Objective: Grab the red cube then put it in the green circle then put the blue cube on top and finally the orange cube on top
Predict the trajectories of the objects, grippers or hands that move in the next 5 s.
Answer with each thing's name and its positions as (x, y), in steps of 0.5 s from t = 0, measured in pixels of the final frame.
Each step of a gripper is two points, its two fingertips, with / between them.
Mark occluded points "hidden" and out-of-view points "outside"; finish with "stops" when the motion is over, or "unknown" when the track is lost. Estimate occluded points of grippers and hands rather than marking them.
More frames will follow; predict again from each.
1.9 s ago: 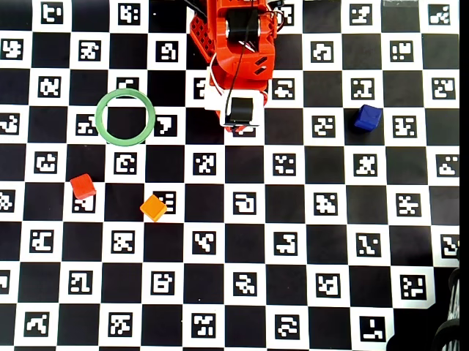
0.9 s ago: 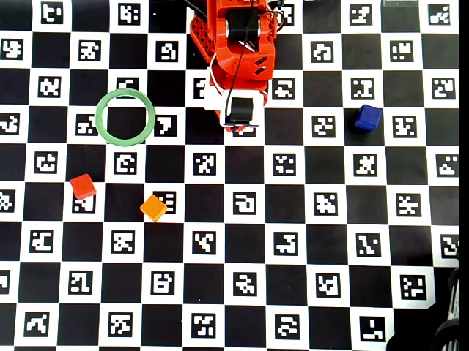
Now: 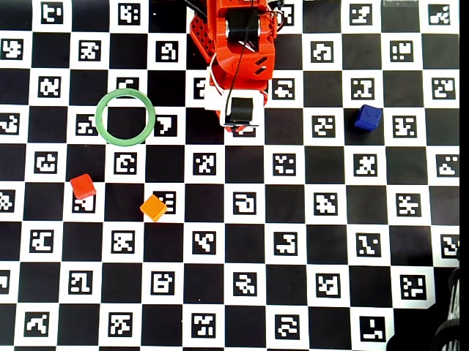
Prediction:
red robot gripper: (233, 128)/(236, 131) (233, 128)/(236, 131) (233, 128)/(236, 131) (234, 128)/(237, 131) (235, 129)/(239, 131) (232, 123)/(238, 127) (189, 131)/(186, 157) (135, 146)/(123, 188) (91, 162)/(77, 206) (86, 166)/(76, 210) (82, 170)/(75, 214)

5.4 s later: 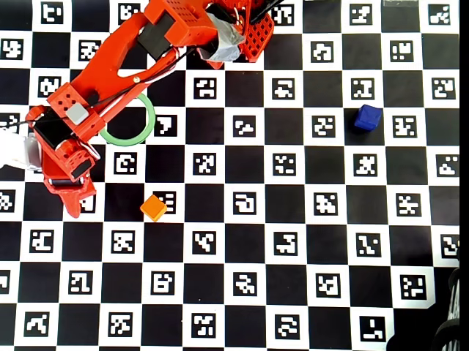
red robot gripper: (78, 173)/(75, 217) (79, 174)/(77, 219) (80, 176)/(78, 221) (80, 175)/(86, 222) (80, 175)/(94, 224) (80, 176)/(97, 220) (81, 176)/(98, 205) (82, 165)/(97, 186) (83, 138)/(93, 161) (83, 111)/(89, 135) (94, 102)/(98, 127)

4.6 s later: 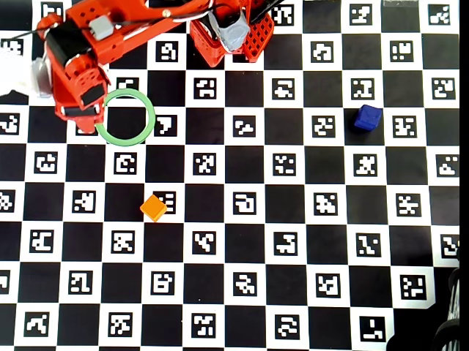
red robot gripper: (84, 105)/(89, 130) (96, 102)/(100, 127) (106, 108)/(107, 132) (118, 105)/(118, 129) (120, 106)/(119, 130) (123, 107)/(120, 131) (123, 107)/(121, 131) (123, 106)/(118, 147) (124, 105)/(122, 150) (119, 102)/(114, 148) (123, 107)/(114, 153)

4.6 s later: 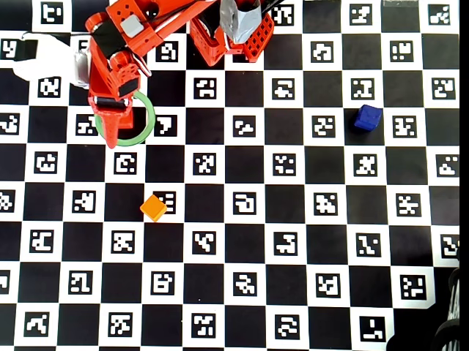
red robot gripper: (117, 102)/(111, 148) (124, 108)/(114, 154) (165, 121)/(154, 170) (237, 128)/(229, 179) (304, 123)/(300, 172) (349, 105)/(343, 151) (392, 80)/(394, 125) (390, 94)/(388, 138) (383, 102)/(380, 147) (375, 104)/(370, 149) (374, 103)/(369, 147)

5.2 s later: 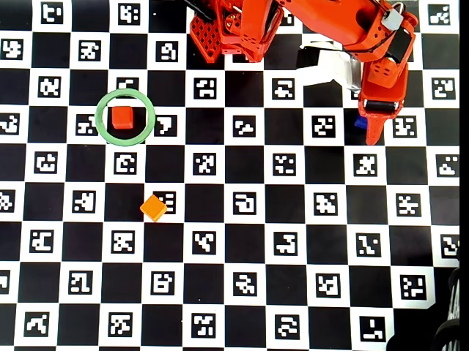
blue cube: (368, 118) (368, 118) (368, 118) (368, 118) (368, 117) (367, 117) (346, 120) (293, 146) hidden hidden hidden
red robot gripper: (374, 102)/(371, 145) (372, 105)/(366, 149) (372, 104)/(372, 146) (372, 105)/(370, 143) (372, 105)/(369, 138) (370, 106)/(371, 133) (353, 109)/(353, 137) (301, 135)/(303, 164) (232, 143)/(232, 171) (159, 129)/(159, 156) (126, 105)/(131, 131)

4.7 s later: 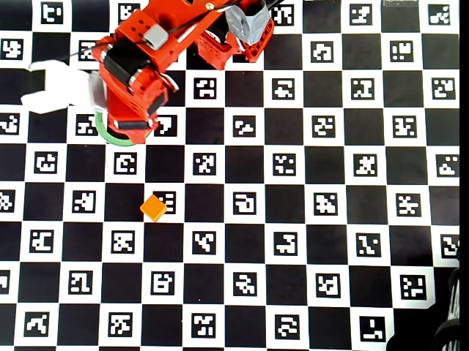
red robot gripper: (135, 116)/(138, 142) (120, 98)/(127, 124) (122, 102)/(128, 127) (122, 104)/(127, 129) (122, 104)/(127, 131) (122, 104)/(128, 131) (122, 104)/(129, 136) (122, 104)/(129, 140) (121, 103)/(130, 143) (112, 99)/(116, 142) (107, 109)/(102, 153)

